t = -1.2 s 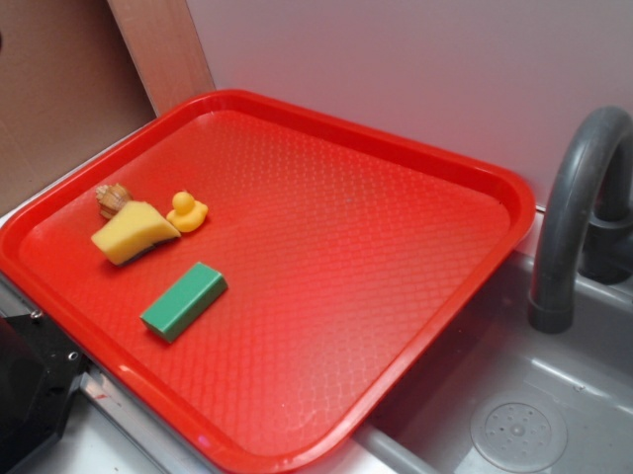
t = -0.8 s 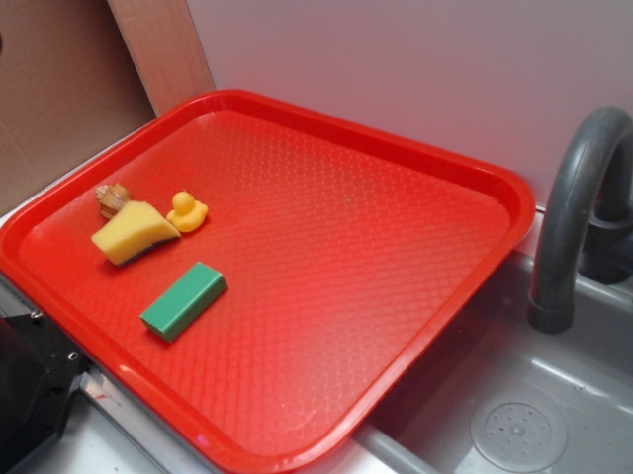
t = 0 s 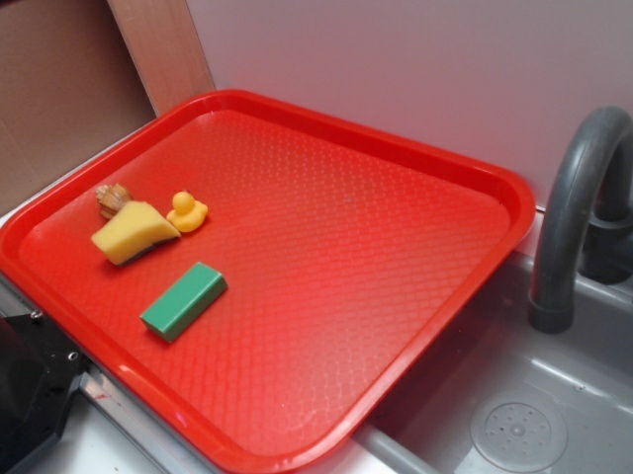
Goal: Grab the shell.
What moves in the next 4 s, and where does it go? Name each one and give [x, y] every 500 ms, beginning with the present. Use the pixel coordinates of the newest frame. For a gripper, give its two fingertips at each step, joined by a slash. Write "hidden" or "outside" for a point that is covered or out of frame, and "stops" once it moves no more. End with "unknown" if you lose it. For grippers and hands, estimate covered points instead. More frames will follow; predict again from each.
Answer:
brown spiral seashell: [119, 204] [119, 204] [119, 204] [119, 204] [121, 203] [128, 198] [135, 178] [160, 101] [184, 41]
robot's right gripper: outside outside [23, 118]/[83, 71] [64, 165]/[116, 121] [79, 194]/[133, 158] [99, 192]/[141, 167] [103, 181]/[139, 160] [132, 68]/[174, 43] [168, 17]/outside

